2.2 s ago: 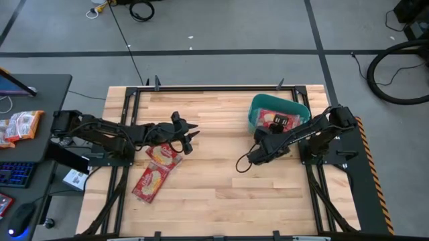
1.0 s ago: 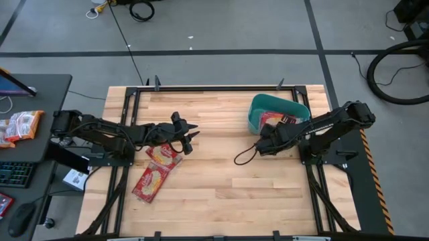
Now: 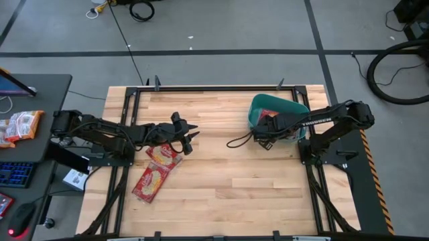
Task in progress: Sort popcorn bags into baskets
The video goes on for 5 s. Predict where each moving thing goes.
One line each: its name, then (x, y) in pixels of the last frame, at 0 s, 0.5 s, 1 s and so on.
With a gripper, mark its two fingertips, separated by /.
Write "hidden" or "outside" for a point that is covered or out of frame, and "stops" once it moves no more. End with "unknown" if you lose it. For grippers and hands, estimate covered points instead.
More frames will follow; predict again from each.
red popcorn bag: (164, 155) (164, 155) (164, 155) (164, 155) (169, 157) (195, 161) (196, 163) (198, 166) stops
robot's left gripper: (198, 127)/(200, 132) (197, 127)/(200, 132) (190, 147)/(191, 151) (173, 158)/(175, 162) (163, 152)/(166, 156) (195, 157)/(195, 162) (190, 157)/(191, 163) (194, 162)/(195, 167) (189, 163)/(189, 168) (186, 165)/(186, 171) (192, 164)/(192, 169)
robot's right gripper: (271, 133)/(276, 127) (270, 132)/(275, 125) (240, 142)/(244, 134) (226, 151)/(228, 143) (219, 161)/(219, 152) (217, 162)/(217, 154) (215, 167)/(214, 160) (210, 170)/(208, 163) (212, 165)/(209, 159) (211, 166)/(208, 160) (211, 171)/(207, 165)

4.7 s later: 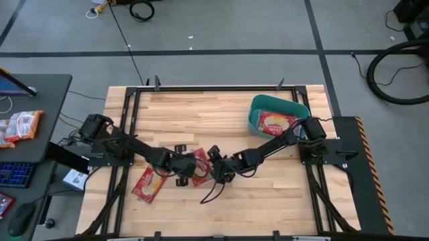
red popcorn bag: (199, 167) (199, 170) (200, 170) (201, 169) (219, 151) (244, 133) (260, 125) (266, 124) (273, 122) (271, 134) (263, 156)
robot's left gripper: (188, 164)/(188, 169) (193, 164)/(193, 169) (194, 163)/(194, 169) (195, 163)/(195, 169) (195, 152)/(196, 157) (194, 150)/(195, 156) (194, 150)/(195, 156) (194, 152)/(195, 158) (193, 158)/(193, 164) (185, 165)/(185, 171) (193, 167)/(194, 172)
robot's right gripper: (212, 167)/(208, 161) (207, 174)/(203, 168) (212, 170)/(209, 165) (208, 172)/(207, 171) (221, 158)/(221, 158) (249, 138)/(249, 137) (271, 130)/(272, 129) (275, 128)/(276, 125) (269, 133)/(272, 126) (268, 140)/(270, 133) (264, 158)/(264, 149)

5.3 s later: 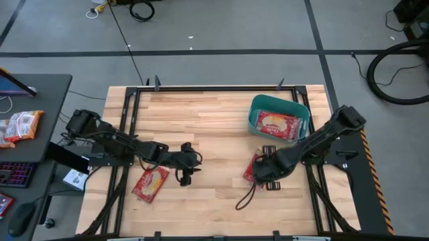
red popcorn bag: (258, 169) (246, 168) (223, 166) (225, 166) (226, 166) (227, 165) (226, 165) (224, 165) (227, 159) (243, 138) (268, 124)
robot's left gripper: (201, 165)/(201, 171) (198, 166)/(199, 171) (202, 167)/(202, 172) (208, 172)/(207, 177) (214, 167)/(214, 173) (217, 167)/(217, 172) (216, 168)/(216, 174) (215, 169)/(215, 174) (206, 160)/(206, 166) (201, 153)/(201, 159) (199, 152)/(200, 158)
robot's right gripper: (266, 174)/(265, 165) (249, 181)/(249, 173) (234, 176)/(232, 169) (236, 182)/(234, 175) (235, 182)/(232, 176) (236, 178)/(233, 172) (232, 173)/(229, 167) (227, 170)/(225, 167) (228, 165)/(228, 164) (241, 146)/(240, 145) (266, 130)/(266, 129)

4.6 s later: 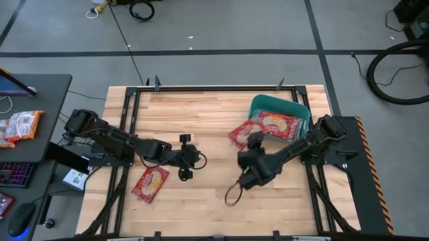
red popcorn bag: (247, 133) (273, 122) (277, 120) (276, 117) stops
robot's left gripper: (201, 152)/(201, 158) (199, 152)/(199, 158) (202, 152)/(202, 158) (202, 154)/(202, 160) (185, 172)/(185, 178) (157, 180)/(158, 185) (156, 174)/(157, 180) (183, 164)/(184, 169) (166, 176)/(166, 182) (147, 180)/(146, 186) (150, 172)/(150, 178)
robot's right gripper: (246, 140)/(246, 139) (270, 129)/(271, 128) (276, 125)/(278, 123) (272, 130)/(276, 125) (253, 135)/(256, 129) (228, 150)/(230, 143) (224, 154)/(225, 147) (224, 159)/(224, 151) stops

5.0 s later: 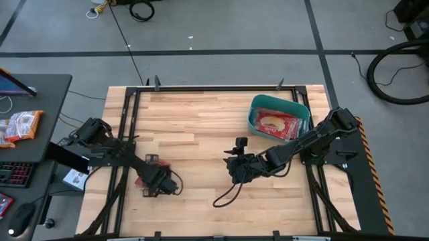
red popcorn bag: (153, 175) (193, 171) (200, 169) (201, 169) (202, 169) (206, 170) (212, 172) (214, 171) (214, 169) (227, 154) (251, 135)
robot's left gripper: (150, 172)/(150, 178) (188, 171)/(188, 176) (195, 170)/(195, 176) (189, 163)/(188, 168) (191, 164)/(191, 170) (197, 164)/(197, 169) (201, 165)/(202, 171) (203, 167)/(203, 172) (203, 167)/(203, 173) (198, 154)/(199, 160) (194, 147)/(195, 153)
robot's right gripper: (224, 159)/(224, 152) (224, 157)/(225, 150) (226, 168)/(226, 161) (218, 175)/(217, 168) (213, 176)/(211, 170) (214, 177)/(211, 172) (217, 183)/(214, 178) (221, 181)/(218, 177) (215, 175)/(213, 172) (226, 162)/(225, 161) (249, 135)/(249, 134)

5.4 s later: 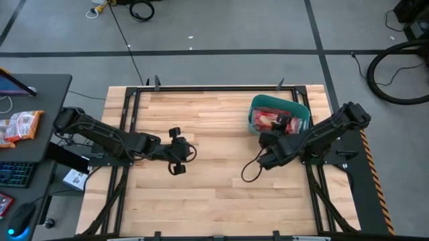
red popcorn bag: (272, 121) (279, 113) (279, 108) stops
robot's left gripper: (192, 146)/(193, 152) (193, 146)/(194, 152) (193, 146)/(194, 152) (192, 151)/(192, 157) (179, 140)/(180, 146) (167, 132)/(168, 138) (163, 135)/(163, 140) (163, 143)/(162, 147) stops
robot's right gripper: (270, 124)/(271, 123) (281, 120)/(282, 118) (277, 131)/(281, 124) (264, 135)/(268, 128) (263, 131)/(265, 125) (274, 119)/(275, 114) (273, 118)/(274, 113) (274, 114)/(276, 110) stops

